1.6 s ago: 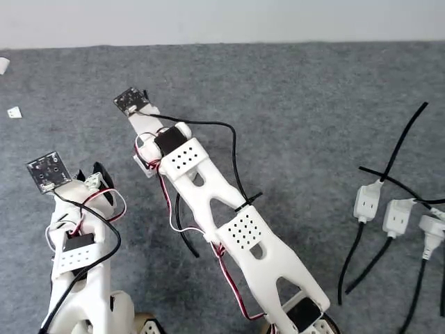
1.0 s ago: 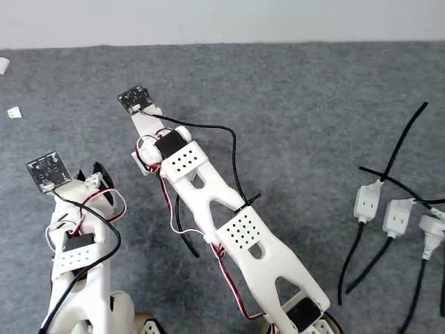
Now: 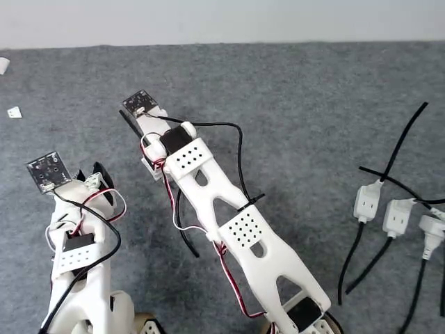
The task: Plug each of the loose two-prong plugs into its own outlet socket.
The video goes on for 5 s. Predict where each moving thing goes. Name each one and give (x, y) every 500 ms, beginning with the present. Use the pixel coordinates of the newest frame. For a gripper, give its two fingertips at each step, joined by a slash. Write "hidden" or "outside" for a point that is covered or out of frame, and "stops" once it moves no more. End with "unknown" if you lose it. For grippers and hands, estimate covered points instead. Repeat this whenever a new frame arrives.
white two-prong plug with black cord: (159, 146) (159, 148) (159, 150) (159, 152) (159, 152) (159, 154) (156, 151) (156, 141) (157, 148) (153, 165) (152, 166)
left gripper: (81, 170)/(97, 164) (81, 170)/(97, 164) (81, 170)/(97, 164) (81, 170)/(97, 164) (81, 170)/(97, 164) (81, 171)/(97, 164) (82, 177)/(98, 170) (94, 185)/(110, 178) (108, 191)/(126, 186) (122, 196)/(140, 195) (129, 203)/(146, 205)
right gripper: (169, 159)/(177, 153) (170, 160)/(177, 154) (170, 161)/(178, 155) (171, 163)/(178, 157) (171, 163)/(178, 157) (170, 165)/(177, 158) (169, 164)/(176, 157) (172, 160)/(179, 153) (176, 171)/(184, 164) (177, 191)/(185, 183) (176, 188)/(183, 180)

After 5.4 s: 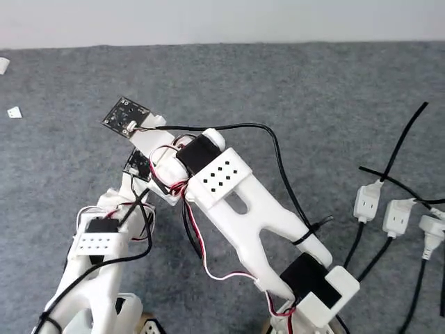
white two-prong plug with black cord: (165, 180) (181, 161) (212, 168) (257, 187) (287, 196) (306, 193) (313, 189) stops
left gripper: (133, 212)/(150, 216) (116, 190)/(134, 188) (111, 186)/(129, 184) stops
right gripper: (177, 181)/(185, 173) (192, 173)/(199, 165) (223, 183)/(231, 175) (265, 202)/(273, 195) (290, 211)/(298, 205) (302, 208)/(311, 206) (309, 203)/(318, 203) (310, 204)/(321, 204) (309, 207)/(323, 206) stops

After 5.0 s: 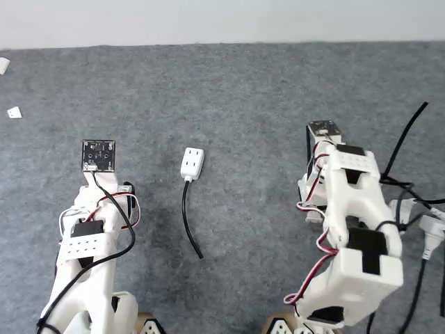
white two-prong plug with black cord: (312, 189) (311, 184) (309, 166) (244, 174) (214, 185) (211, 187) (201, 185) (198, 185) (196, 182) (193, 169) (194, 136)
left gripper: (111, 186)/(129, 184) (112, 188)/(129, 185) (115, 193)/(132, 191) (131, 208)/(145, 216) (133, 216)/(145, 229) (136, 215)/(149, 228) (139, 212)/(152, 223) (140, 213)/(153, 225) (140, 213)/(153, 225) (136, 205)/(152, 214) (118, 182)/(134, 180)
right gripper: (307, 208)/(324, 207) (309, 202)/(322, 202) (308, 189)/(321, 187) (254, 205)/(266, 198) (227, 217)/(238, 209) (224, 218)/(235, 209) (216, 216)/(227, 208) (206, 208)/(216, 201) (200, 201)/(210, 194) (194, 186)/(205, 180) (190, 154)/(202, 151)

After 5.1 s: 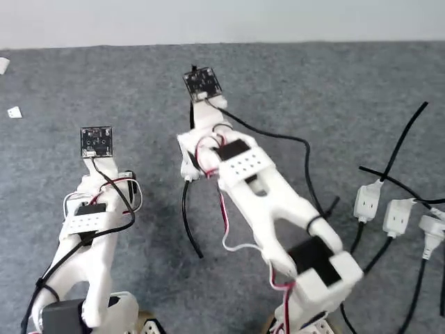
white outlet socket with black cord: (189, 186) (189, 186) (189, 186) (189, 187) (187, 191) (186, 191) (186, 192) (185, 193) (184, 194) (182, 195) (178, 197)
right gripper: (189, 147)/(202, 145) (193, 141)/(205, 140) (192, 141)/(204, 140) (190, 141)/(202, 140) (186, 145)/(199, 143) (186, 149)/(198, 146) (186, 152)/(198, 148) (187, 152)/(199, 146) (188, 152)/(200, 145) (188, 153)/(199, 145) (188, 157)/(200, 146)

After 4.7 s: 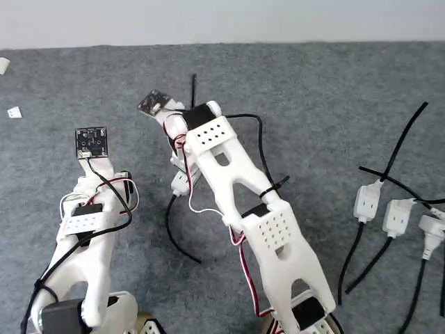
white outlet socket with black cord: (179, 196) (178, 197) (178, 197) (178, 197) (179, 197) (181, 193) (187, 183) (185, 174) hidden hidden hidden
white two-prong plug with black cord: (193, 134) (191, 135) (182, 134) (178, 134) (174, 134) (173, 126) (160, 119) (152, 118) (160, 130) stops
right gripper: (188, 155)/(199, 146) (186, 159)/(200, 147) (177, 164)/(196, 150) (173, 167)/(193, 155) (169, 169)/(189, 160) (173, 168)/(189, 162) (173, 160)/(188, 153) (171, 155)/(185, 145) (184, 153)/(197, 141) (187, 157)/(199, 145) (182, 157)/(195, 145)

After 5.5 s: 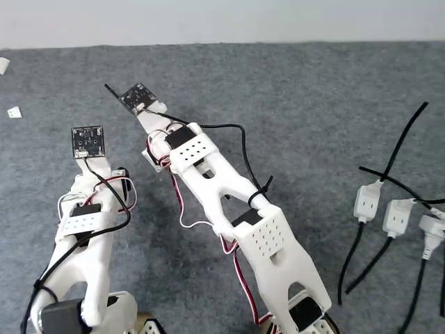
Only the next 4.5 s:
white outlet socket with black cord: (210, 177) (255, 181) (299, 186) (355, 192) (388, 184) (381, 182) (375, 185) (368, 189) stops
white two-prong plug with black cord: (154, 128) (189, 117) (223, 106) (280, 96) (365, 120) (373, 117) (372, 126) (371, 135) stops
right gripper: (178, 157)/(190, 145) (214, 152)/(227, 140) (250, 146)/(264, 135) (303, 141)/(318, 131) (367, 157)/(385, 152) (369, 156)/(387, 155) (364, 162)/(384, 162) (358, 169)/(382, 170) (357, 181)/(383, 182) (345, 217)/(371, 220)

